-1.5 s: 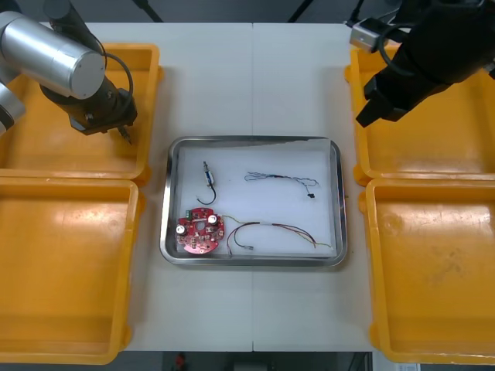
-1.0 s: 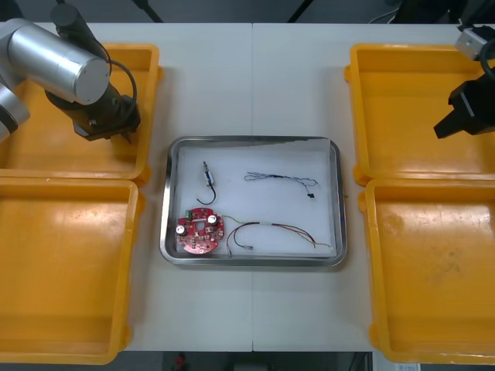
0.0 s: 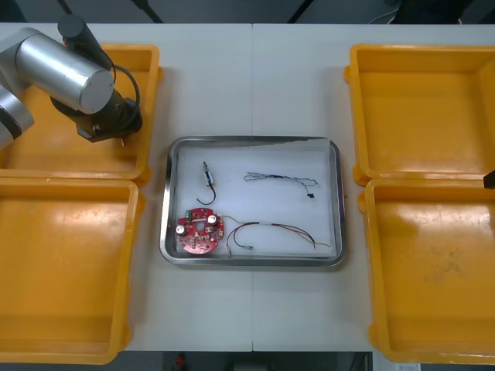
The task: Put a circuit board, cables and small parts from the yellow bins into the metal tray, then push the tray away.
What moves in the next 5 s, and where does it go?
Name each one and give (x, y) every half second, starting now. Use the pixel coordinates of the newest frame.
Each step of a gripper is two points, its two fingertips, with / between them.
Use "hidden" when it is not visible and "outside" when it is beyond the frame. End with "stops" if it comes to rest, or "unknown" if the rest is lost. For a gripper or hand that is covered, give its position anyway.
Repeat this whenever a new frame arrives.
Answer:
gold audio plug with black wire: (119, 130) (107, 116) (95, 103) (96, 95) (147, 113) (191, 139) (213, 165) hidden hidden (230, 179) (230, 179)
left gripper: (117, 136)/(125, 134) (105, 123)/(114, 121) (93, 111)/(103, 108) (94, 104)/(104, 102) (143, 122)/(154, 118) (186, 147)/(197, 143) (209, 172)/(219, 168) (223, 182)/(232, 179) (220, 185)/(241, 179) (213, 184)/(244, 175) (154, 162)/(187, 155)

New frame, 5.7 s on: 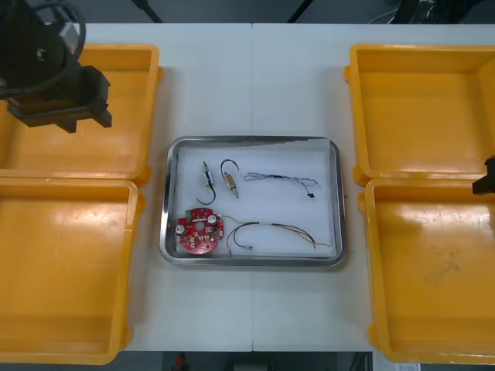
gold audio plug with black wire: (230, 179) (230, 179) (230, 179) (230, 179) (230, 179) (230, 179) (233, 169) (237, 158) (239, 145) (237, 123) (237, 101)
metal tray: (254, 201) (254, 201) (254, 201) (254, 201) (254, 201) (254, 201) (256, 191) (258, 181) (259, 167) (259, 141) (260, 117)
red circuit board: (200, 230) (200, 230) (200, 230) (200, 230) (200, 230) (200, 230) (202, 217) (203, 204) (204, 189) (206, 166) (209, 144)
silver audio plug with black wire: (209, 182) (209, 182) (209, 182) (209, 182) (209, 182) (209, 182) (212, 171) (216, 159) (219, 146) (217, 125) (217, 105)
thin blue-black cable: (283, 181) (283, 181) (283, 181) (283, 181) (283, 181) (283, 181) (286, 172) (289, 163) (290, 151) (287, 127) (286, 103)
red, black and yellow cable: (272, 233) (272, 233) (272, 233) (272, 233) (272, 233) (272, 233) (273, 222) (274, 211) (275, 196) (275, 170) (276, 145)
left gripper: (71, 131)/(108, 126) (1, 169)/(36, 162) (0, 190)/(25, 183) (0, 211)/(14, 204) (0, 215)/(11, 208) stops
right gripper: (473, 184)/(474, 193) (389, 209)/(393, 219) (341, 232)/(344, 241) (293, 254)/(296, 262) (274, 260)/(276, 268) (262, 262)/(263, 270) (262, 251)/(263, 259) (262, 240)/(262, 248) (261, 226)/(262, 233) (261, 195)/(262, 202) (261, 169)/(262, 176)

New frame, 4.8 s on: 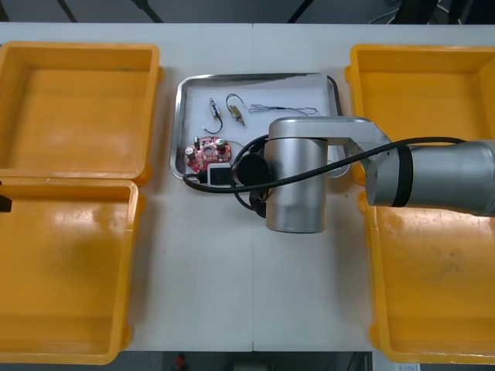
gold audio plug with black wire: (235, 111) (240, 88) (240, 73) (238, 63) (236, 56) stops
metal tray: (259, 126) (261, 104) (260, 89) (258, 79) (255, 71) stops
red circuit board: (208, 155) (211, 129) (212, 113) (210, 103) (208, 94) stops
silver audio plug with black wire: (215, 114) (219, 91) (220, 75) (219, 66) (217, 58) stops
thin blue-black cable: (285, 111) (287, 90) (287, 76) (284, 67) (282, 60) stops
red, black and yellow cable: (275, 155) (277, 130) (276, 115) (273, 105) (271, 97) stops
right gripper: (261, 178)/(262, 185) (261, 155)/(262, 162) (261, 140)/(262, 147) (261, 131)/(262, 138) (266, 123)/(267, 130) (295, 117)/(298, 125) (324, 112)/(328, 120) (374, 115)/(377, 123) (434, 134)/(437, 143) (468, 167)/(470, 176) (471, 187)/(473, 196)

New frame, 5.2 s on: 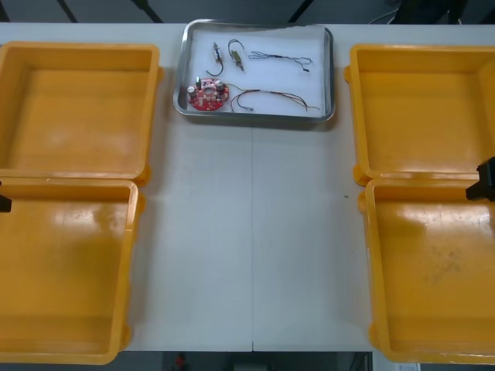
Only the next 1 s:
right gripper: (466, 190)/(468, 199) (457, 188)/(458, 197) (457, 188)/(458, 197)

